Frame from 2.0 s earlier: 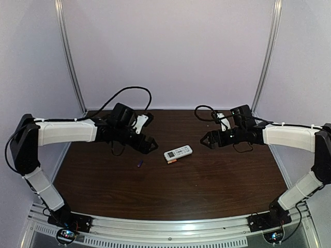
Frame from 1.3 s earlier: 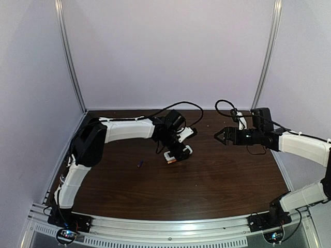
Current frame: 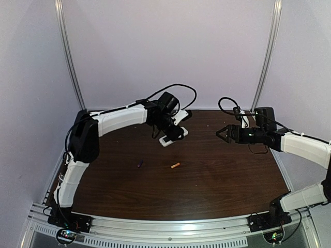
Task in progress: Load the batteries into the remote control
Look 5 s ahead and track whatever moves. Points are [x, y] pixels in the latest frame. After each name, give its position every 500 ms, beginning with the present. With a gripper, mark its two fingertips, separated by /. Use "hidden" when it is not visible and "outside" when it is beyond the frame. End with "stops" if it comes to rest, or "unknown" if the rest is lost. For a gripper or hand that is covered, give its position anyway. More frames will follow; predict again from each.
white remote control: [173, 136] [173, 124] [173, 112] [172, 103] [171, 105] [171, 109] [174, 119] [177, 129] [178, 135] stops
robot's left gripper: [177, 133]/[182, 139] [174, 114]/[181, 118] [178, 97]/[180, 101] [177, 92]/[175, 95] [176, 94]/[174, 97] [174, 96]/[172, 99] [156, 93]/[160, 95] [157, 114]/[165, 116] [165, 128]/[173, 130] [168, 129]/[175, 129] [172, 129]/[175, 129]
robot's right gripper: [217, 134]/[228, 135] [210, 142]/[219, 142] [188, 125]/[191, 119] [170, 123]/[172, 115] [163, 121]/[166, 113] [160, 123]/[162, 117] [169, 133]/[174, 126] [178, 149]/[184, 142] [176, 154]/[182, 146] [176, 153]/[183, 145] [178, 153]/[185, 145]

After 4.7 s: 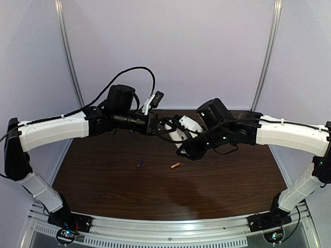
white remote control: [177, 136] [178, 135] [170, 120] [164, 108] [166, 107] [170, 111] [175, 129] [178, 151] [177, 155] [177, 146] [176, 137]
white battery cover: [178, 133] [177, 131] [166, 117] [159, 105] [160, 104] [163, 108] [167, 130] [171, 153] [171, 158] [171, 150] [172, 141]
robot's left gripper: [170, 129]/[175, 129] [171, 128]/[174, 128] [159, 119]/[160, 118] [150, 105]/[149, 104] [155, 107]/[154, 107] [157, 109]/[155, 108] [148, 103]/[153, 110] [160, 141]/[161, 152] [170, 152]/[170, 158] [172, 160]/[171, 163] [175, 148]/[174, 151]
robot's right gripper: [177, 153]/[184, 145] [176, 152]/[187, 140] [190, 124]/[206, 116] [184, 117]/[189, 119] [179, 112]/[179, 115] [180, 112]/[179, 113] [185, 132]/[185, 131] [189, 150]/[189, 149] [187, 153]/[187, 152] [187, 154]/[186, 153] [189, 134]/[189, 132]

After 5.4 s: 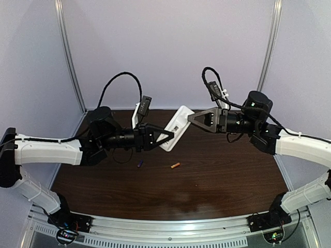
white remote control: [175, 129] [176, 124] [176, 124] [177, 130] [179, 147] [178, 161] [178, 164] [178, 165] [177, 165] [177, 166] [177, 167]
white battery cover: [172, 133] [172, 129] [173, 128] [175, 134] [177, 153] [176, 165] [176, 169] [176, 170] hidden hidden hidden
robot's left gripper: [173, 133]/[173, 135] [174, 127]/[174, 128] [175, 128]/[176, 129] [170, 127]/[173, 132] [156, 133]/[161, 154] [167, 154]/[167, 167] [174, 164]/[173, 176] [175, 166]/[174, 178] [175, 164]/[174, 175] [174, 157]/[174, 170] [176, 165]/[174, 179]
robot's right gripper: [188, 118]/[186, 119] [180, 115]/[179, 117] [178, 111]/[177, 112] [177, 114]/[177, 114] [177, 135]/[177, 136] [175, 150]/[177, 152] [175, 153]/[176, 155] [174, 153]/[176, 155] [174, 153]/[175, 155] [174, 157]/[175, 159] [174, 157]/[176, 159]

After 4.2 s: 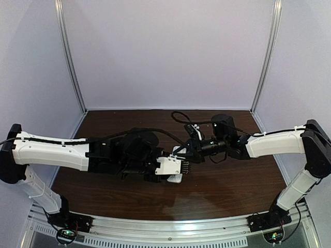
robot's left gripper: [175, 161]/[174, 172] [174, 160]/[173, 175] [176, 166]/[174, 180] [176, 165]/[174, 178] [174, 162]/[173, 175] [173, 151]/[173, 167] [175, 160]/[174, 180] [176, 163]/[174, 182] [175, 161]/[174, 178] [173, 156]/[172, 174] [169, 158]/[168, 175]

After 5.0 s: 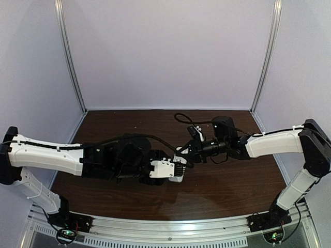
white remote control: [179, 165] [183, 163] [190, 159] [197, 158] [203, 159] [210, 161] [213, 161] stops
orange battery: hidden hidden [175, 165] [175, 165] hidden hidden hidden hidden [167, 177] stops
white battery cover: hidden [156, 183] [146, 186] stops
robot's left gripper: [169, 157]/[168, 175] [160, 161]/[161, 178] [139, 149]/[147, 161] [136, 156]/[144, 160] [145, 154]/[152, 158] [172, 161]/[176, 167] [175, 162]/[178, 168] [168, 178]/[168, 180] [166, 176]/[165, 178] [170, 174]/[166, 181] [163, 140]/[164, 164]
robot's right gripper: [176, 154]/[178, 156] [181, 152]/[183, 155] [189, 150]/[190, 152] [195, 148]/[196, 149] [197, 150]/[198, 151] [211, 151]/[212, 152] [213, 151]/[214, 153] stops

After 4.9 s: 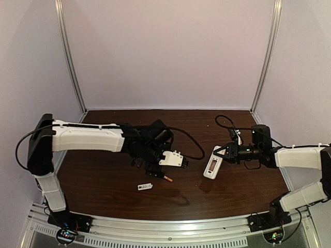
white remote control: [215, 162] [210, 159] [209, 154] [216, 149] [216, 151] [217, 153] [215, 157] [211, 164] [203, 168] [195, 173] [189, 177]
orange battery: [168, 179] [168, 179] [168, 179] [168, 179] [168, 180] [167, 180] [171, 171] [176, 158] [182, 165] [184, 175] [185, 183]
robot's left gripper: [168, 155]/[164, 175] [146, 149]/[164, 159] [161, 174]/[174, 170] [165, 183]/[174, 178] [163, 183]/[171, 178] [165, 182]/[171, 179] [169, 180]/[171, 179] [169, 164]/[171, 165] [186, 172]/[187, 172] [185, 183]/[187, 184] [180, 186]/[182, 186]
robot's right gripper: [214, 152]/[215, 154] [206, 150]/[207, 151] [210, 145]/[212, 147] [216, 141]/[218, 143] [217, 143]/[219, 145] [218, 143]/[219, 145] [217, 143]/[218, 144] [213, 153]/[214, 155] [197, 162]/[198, 164] [191, 164]/[192, 167] [188, 167]/[190, 169]

